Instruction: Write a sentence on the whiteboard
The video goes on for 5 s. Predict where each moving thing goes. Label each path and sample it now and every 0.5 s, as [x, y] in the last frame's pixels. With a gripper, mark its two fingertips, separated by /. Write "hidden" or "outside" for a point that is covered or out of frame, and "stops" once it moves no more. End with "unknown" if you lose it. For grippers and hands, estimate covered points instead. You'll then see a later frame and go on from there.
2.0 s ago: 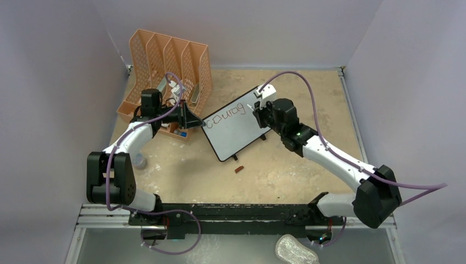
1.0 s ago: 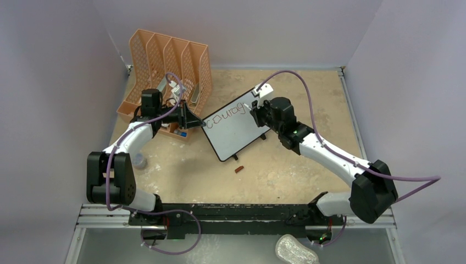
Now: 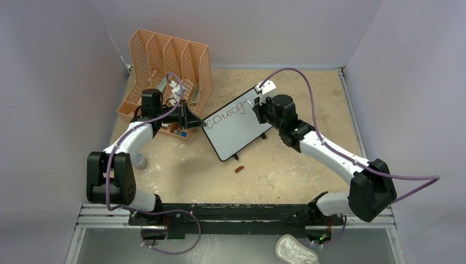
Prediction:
white marker pen: [255, 108] [253, 106] [251, 107] [252, 109] [254, 113] [257, 111] [259, 111] [249, 126] [236, 143] [230, 149] [227, 146]
robot's right gripper: [254, 107]/[255, 106] [251, 105]/[253, 104] [251, 106]/[252, 105] [251, 109]/[253, 108] [253, 113]/[254, 112] [256, 110]/[257, 109] [259, 110]/[260, 109] [244, 131]/[245, 130] [235, 143]/[236, 142] [228, 149]/[230, 148] [225, 146]/[226, 145]

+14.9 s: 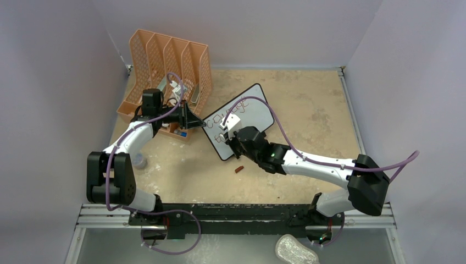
white marker pen: [229, 139] [228, 141] [232, 138] [236, 135] [237, 133] [236, 133] [237, 134] [240, 139] [240, 137] stops
robot's right gripper: [227, 140]/[229, 139] [227, 141]/[229, 140] [232, 140]/[233, 139] [237, 135]/[238, 134] [235, 133]/[237, 132] [235, 133]/[236, 132] [236, 135]/[237, 134] [240, 140]/[241, 139] [239, 137]/[241, 136] stops

